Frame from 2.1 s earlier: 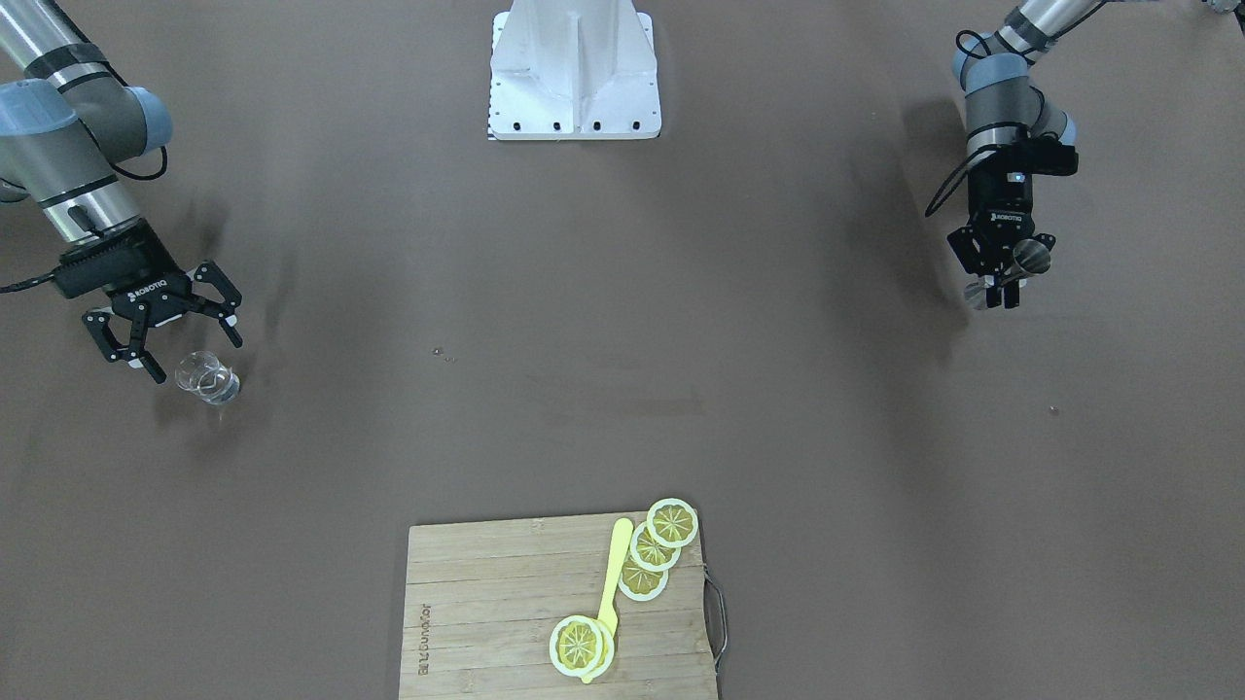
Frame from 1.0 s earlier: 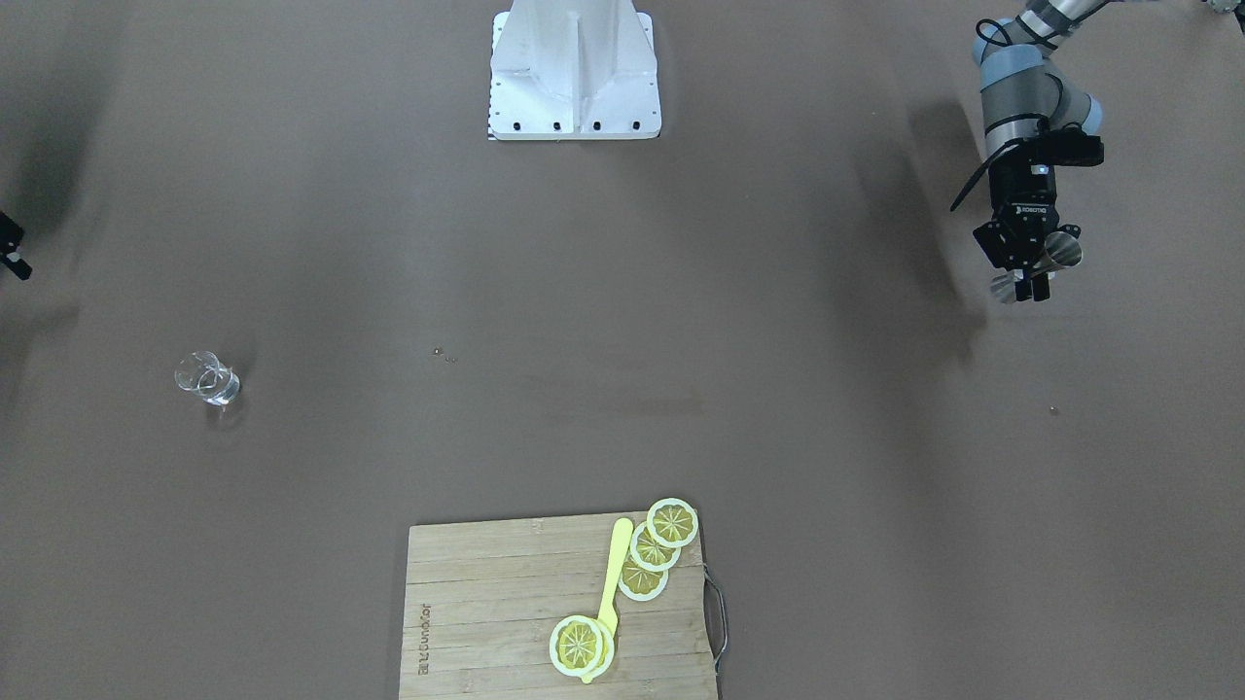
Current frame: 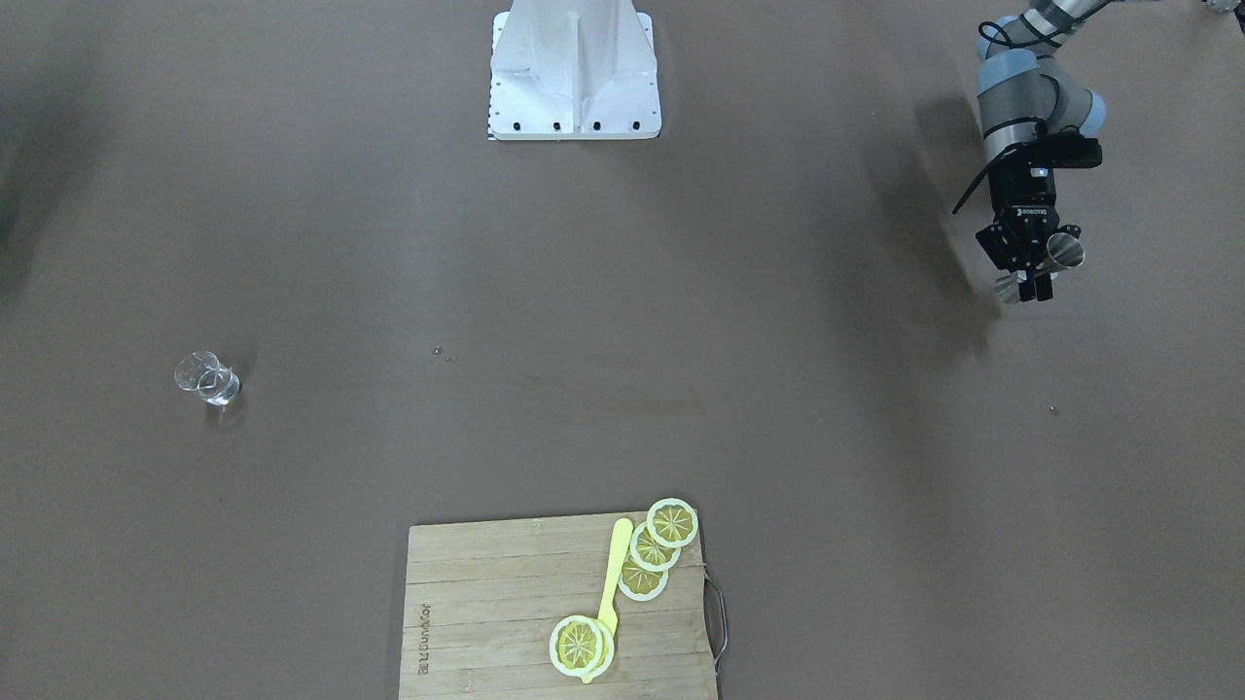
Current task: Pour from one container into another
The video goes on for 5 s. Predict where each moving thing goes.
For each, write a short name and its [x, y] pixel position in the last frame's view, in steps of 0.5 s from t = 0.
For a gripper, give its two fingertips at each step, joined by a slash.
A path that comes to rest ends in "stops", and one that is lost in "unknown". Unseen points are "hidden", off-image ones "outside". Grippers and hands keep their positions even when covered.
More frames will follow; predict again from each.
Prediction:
steel double-cone jigger: [1037, 268] [1038, 269] [1038, 270] [1037, 271] [1028, 274] [1020, 277] [1013, 279] stops
robot's left gripper: [1046, 302]/[1033, 302] [1051, 303]/[1037, 304] [1053, 303]/[1039, 304] [1049, 304]/[1035, 305] [1040, 307]/[1027, 308] [1034, 309]/[1021, 310] [1022, 311]/[1009, 312] [1023, 311]/[999, 313] [1040, 302]/[978, 305] [1039, 301]/[976, 304] [1048, 289]/[983, 291]

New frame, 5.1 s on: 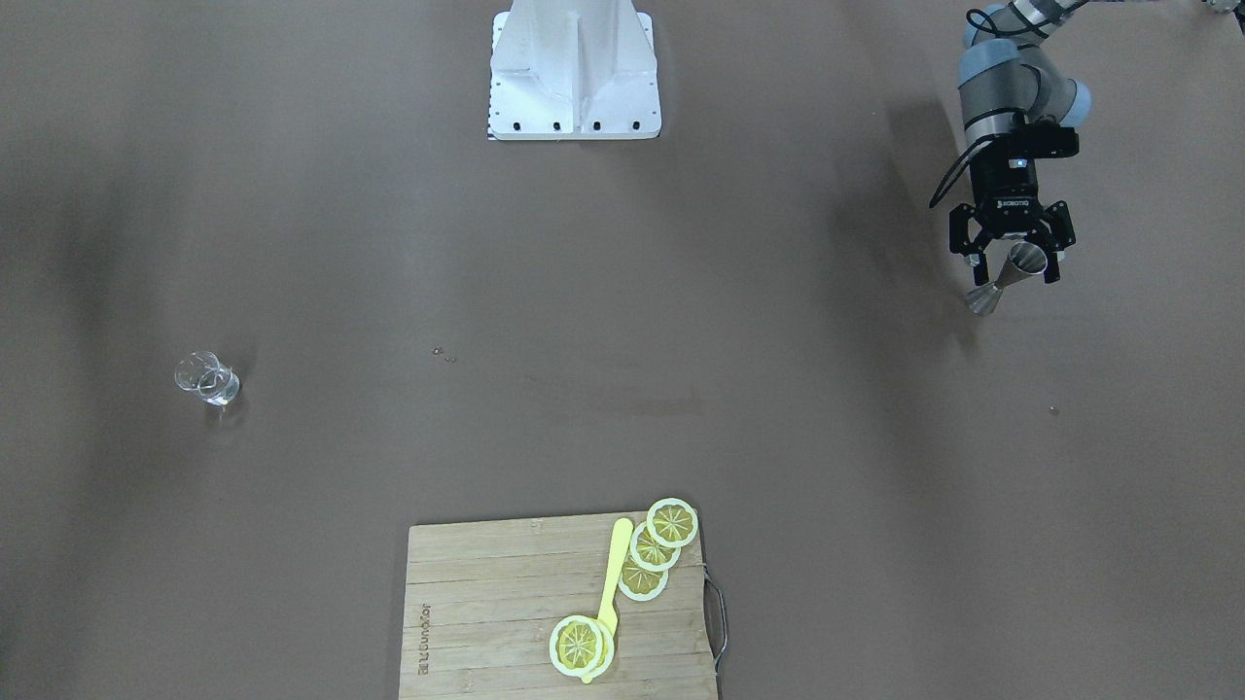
robot's left gripper: [1054, 283]/[987, 286] [1078, 253]/[1007, 253] [1086, 210]/[1006, 207] [1059, 195]/[970, 187] [985, 254]/[894, 238] [953, 305]/[860, 283] [917, 372]/[825, 349] [966, 384]/[871, 370] [1017, 386]/[922, 362] [1113, 381]/[1016, 344] outside/[1176, 306]

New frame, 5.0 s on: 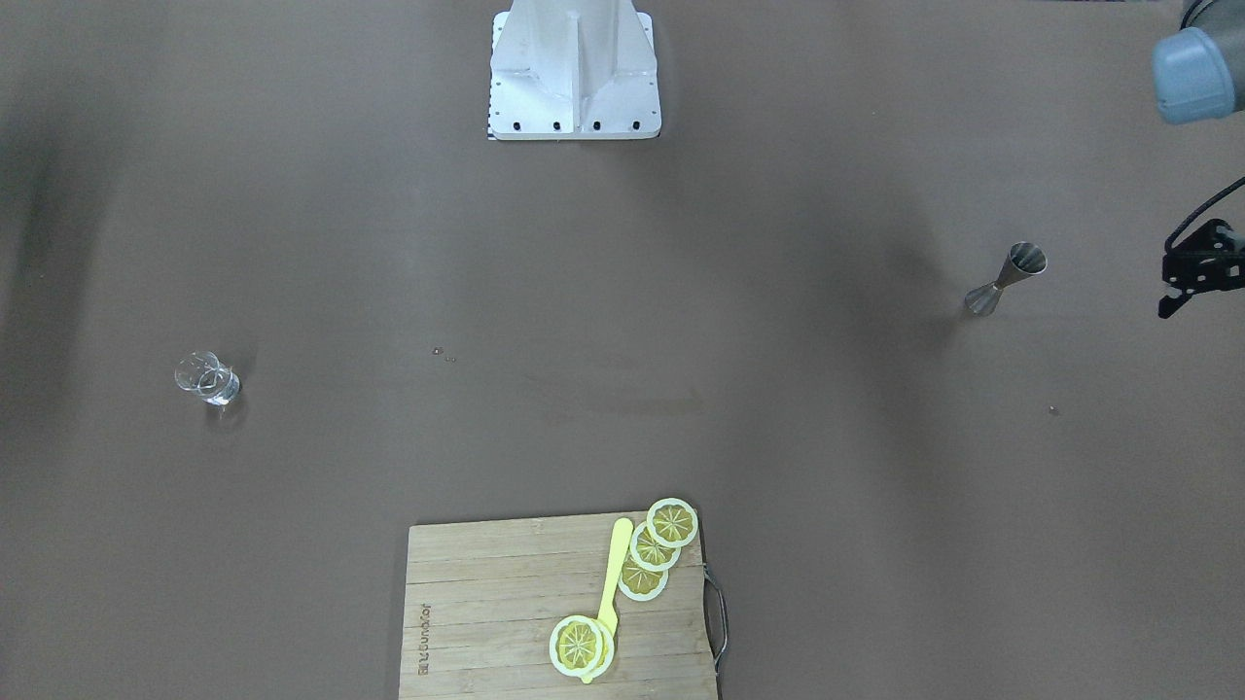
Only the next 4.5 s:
robot's left gripper: outside/[1168, 310] outside/[1237, 252] outside stops

